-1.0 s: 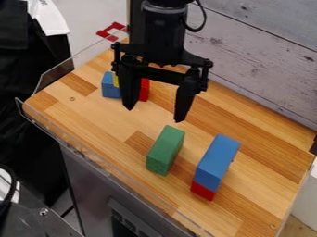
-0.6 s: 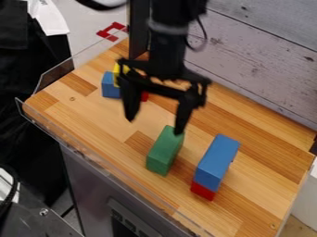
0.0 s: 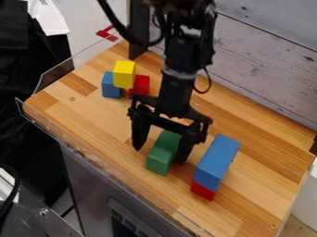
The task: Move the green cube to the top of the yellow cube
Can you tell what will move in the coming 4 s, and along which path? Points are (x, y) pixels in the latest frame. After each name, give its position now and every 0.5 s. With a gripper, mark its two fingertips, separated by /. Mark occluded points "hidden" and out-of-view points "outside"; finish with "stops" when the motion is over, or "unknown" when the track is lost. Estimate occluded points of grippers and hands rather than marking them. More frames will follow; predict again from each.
green rectangular block: (165, 150) (164, 145) (158, 115) (152, 85) (134, 61) (128, 54) (121, 53) (121, 57) (122, 61)
black robot gripper: (137, 150)/(179, 162) (143, 153)/(177, 162) (139, 123)/(171, 130) (135, 94)/(165, 98) (117, 70)/(146, 74) (112, 62)/(140, 66) (105, 61)/(134, 65) (105, 65)/(133, 68) (105, 68)/(135, 71)

